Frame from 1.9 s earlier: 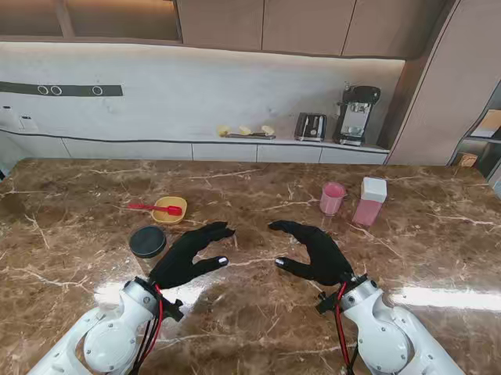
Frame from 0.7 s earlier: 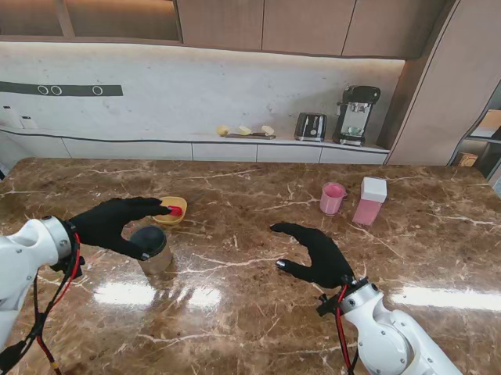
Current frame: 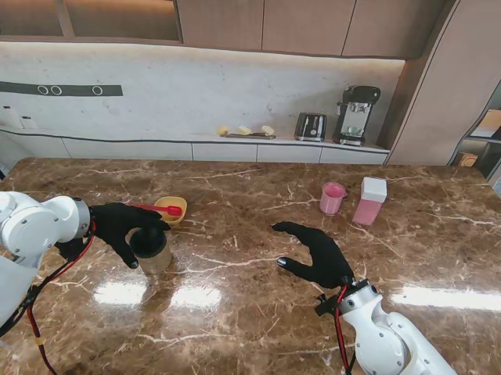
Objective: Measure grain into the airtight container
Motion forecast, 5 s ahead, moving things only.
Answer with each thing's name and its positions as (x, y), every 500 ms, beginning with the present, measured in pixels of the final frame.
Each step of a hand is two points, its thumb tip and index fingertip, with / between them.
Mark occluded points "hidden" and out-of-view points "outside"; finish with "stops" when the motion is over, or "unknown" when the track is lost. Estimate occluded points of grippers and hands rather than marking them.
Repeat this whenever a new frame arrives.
clear jar of grain: (152, 252) (152, 252) (160, 253) (167, 253) (196, 257) (224, 263) (241, 268) (246, 271) stops
round black lid: (148, 241) (148, 241) (156, 242) (163, 243) (193, 247) (223, 254) (240, 258) (246, 260) stops
left: (135, 266)/(170, 228) (137, 270)/(174, 235) (149, 268)/(180, 238) (160, 267)/(186, 242) (194, 271)/(216, 246) (225, 279)/(245, 253) (241, 284)/(262, 258) (250, 286)/(268, 260) (250, 279)/(265, 242) (245, 280)/(260, 236) (240, 288)/(256, 242)
right: (278, 261)/(272, 227) (279, 260)/(274, 227) (280, 261)/(274, 228) (281, 262)/(275, 229) (284, 262)/(280, 231) (290, 261)/(287, 232) (294, 261)/(291, 232) (295, 261)/(293, 233) (294, 262)/(293, 233) (282, 269)/(280, 234) (264, 280)/(259, 235)

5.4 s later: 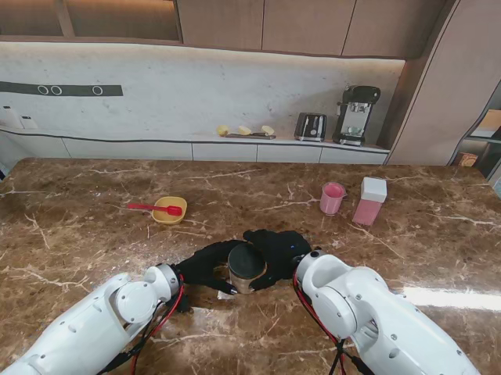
left: (236, 293)/(252, 247) (240, 293)/(253, 247) (244, 293)/(253, 247) (248, 293)/(254, 247) (250, 295)/(255, 248) stops
right: (250, 288)/(243, 236) (251, 286)/(241, 240) (252, 284)/(238, 244) (251, 285)/(236, 246) (243, 298)/(237, 240) (253, 287)/(236, 245) (250, 288)/(240, 230) (259, 291)/(239, 242) (254, 289)/(239, 243) (247, 292)/(236, 235) (254, 295)/(234, 241)

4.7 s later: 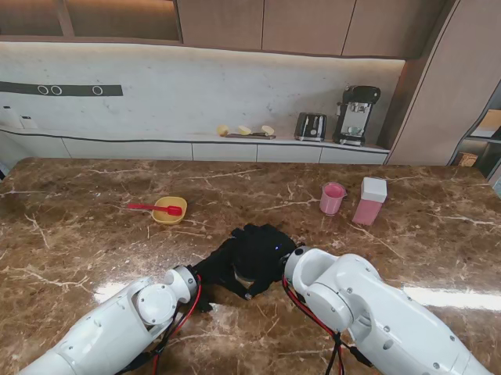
round black lid: (251, 262) (251, 263) (251, 263) (251, 264) (251, 264) (252, 265) (252, 265) (251, 265) (251, 265) (250, 262) (283, 247)
right: (247, 295)/(233, 233) (259, 295)/(234, 246) (248, 295)/(232, 236) (252, 293)/(234, 234) (251, 293)/(238, 241) (261, 295)/(237, 251) (247, 289)/(241, 240) (247, 291)/(239, 239) (249, 291)/(238, 243) (258, 285)/(236, 248) (287, 273)/(265, 228)

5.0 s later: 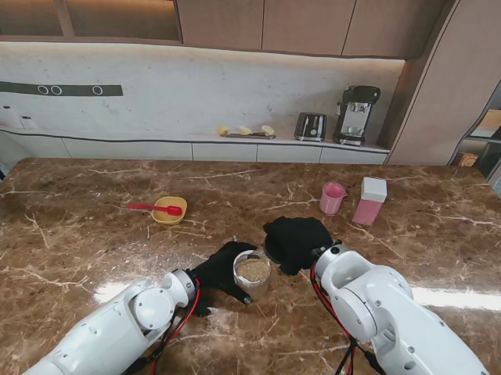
round black lid: (283, 247) (327, 270) (331, 275) (331, 278) stops
left: (250, 302)/(257, 248) (250, 302)/(257, 249) (248, 305)/(255, 251) (247, 306)/(254, 253) (246, 306)/(255, 253) (245, 305)/(257, 253) (243, 305)/(258, 253) (218, 299)/(234, 253) (196, 283)/(210, 249) (173, 260)/(183, 235) (150, 236)/(154, 219)
right: (287, 273)/(265, 228) (326, 294)/(314, 249) (328, 300)/(319, 254) (320, 302)/(320, 253) (316, 299)/(319, 249) (313, 294)/(317, 245) (309, 290)/(315, 241) (307, 281)/(313, 231) (298, 267)/(304, 222) (286, 255)/(293, 214) (283, 245)/(291, 205)

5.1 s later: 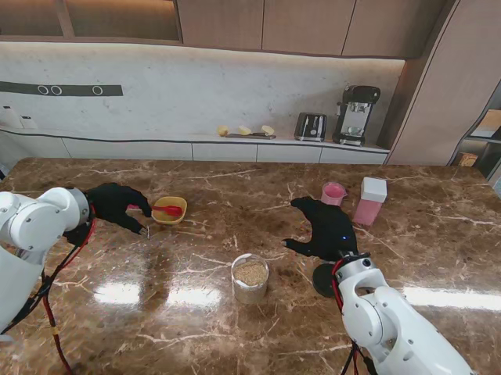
left: (146, 232)/(149, 216) (135, 223)/(135, 213) (135, 220)/(139, 214) (144, 218)/(150, 210) (149, 216)/(157, 208) (152, 217)/(159, 206) (155, 218)/(162, 205) (156, 219)/(162, 205) (156, 219)/(159, 207) stops

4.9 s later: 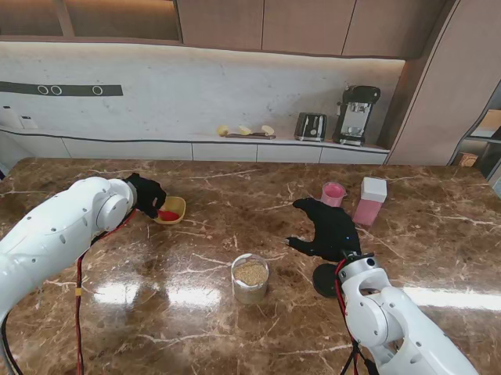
red measuring spoon: (155, 211) (155, 212) (155, 213) (155, 212) (156, 211) (156, 208) (155, 209) (156, 209) (171, 198) (187, 188) (202, 195)
left: (156, 217)/(159, 208) (156, 217)/(160, 208) (156, 216)/(160, 208) (156, 216)/(160, 209) (157, 215)/(160, 209) (157, 212)/(160, 206) (157, 213)/(160, 206) (157, 213)/(161, 206) (172, 203)/(176, 195) (186, 194)/(191, 186) (205, 201)/(208, 191)

